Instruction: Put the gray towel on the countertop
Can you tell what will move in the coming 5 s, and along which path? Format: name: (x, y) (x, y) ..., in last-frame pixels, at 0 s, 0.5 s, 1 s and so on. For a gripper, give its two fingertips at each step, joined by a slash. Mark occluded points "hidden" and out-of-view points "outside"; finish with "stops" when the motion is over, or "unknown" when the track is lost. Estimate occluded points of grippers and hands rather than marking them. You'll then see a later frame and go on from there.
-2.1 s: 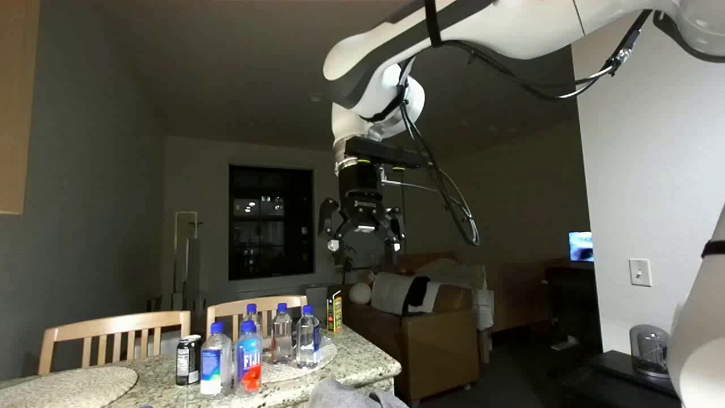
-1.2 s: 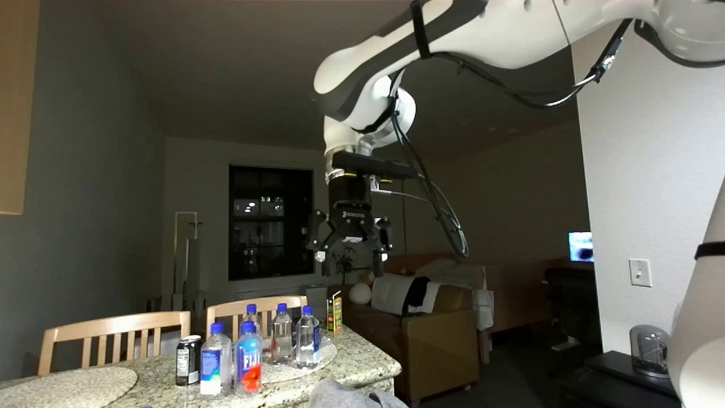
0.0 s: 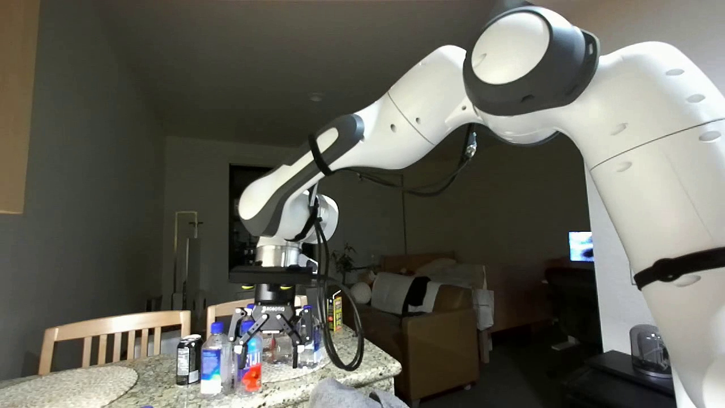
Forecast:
gripper: (294, 367)/(246, 368) (296, 349)/(255, 348) (326, 322)/(290, 325) (353, 324)/(319, 332) (356, 322)/(323, 330) (358, 331)/(326, 339) (375, 341)/(344, 350) (388, 355)/(357, 365) (387, 375)/(356, 384) (388, 397)/(357, 406) (396, 393)/(366, 402)

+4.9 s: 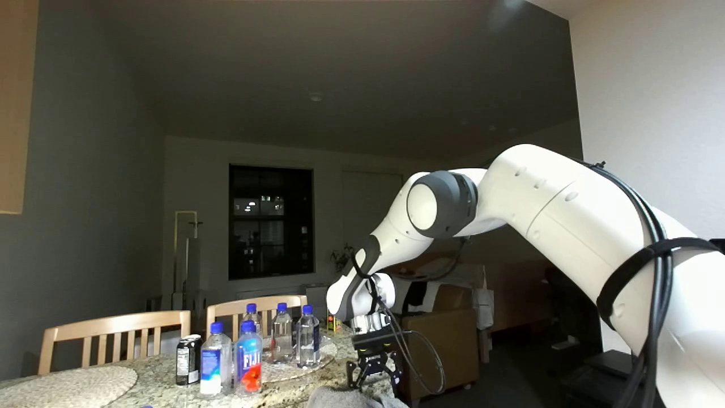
gray towel: (353, 402) (353, 402) (353, 401) (353, 401) (353, 401) (361, 397) (354, 390) (335, 380) (311, 371) (282, 364) (251, 367)
gripper: (395, 394)/(364, 403) (405, 395)/(375, 405) (411, 407)/outside outside outside (378, 394)/(375, 395) (364, 370)/(360, 371) (340, 353)/(337, 353) (305, 335)/(302, 335) (266, 324)/(263, 324) (241, 326)/(238, 325)

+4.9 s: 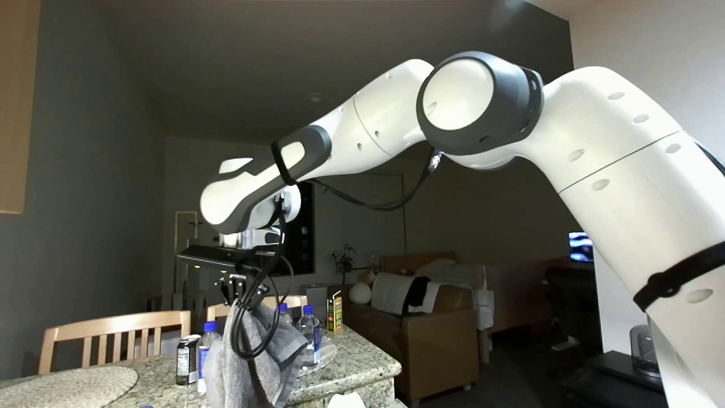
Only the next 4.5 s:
gray towel: (253, 364) (241, 384) (244, 401) hidden hidden hidden hidden hidden hidden hidden
gripper: (244, 325)/(241, 324) (226, 356)/(223, 355) (229, 404)/(226, 402) outside outside outside outside outside (243, 399)/outside (250, 360)/(194, 369)

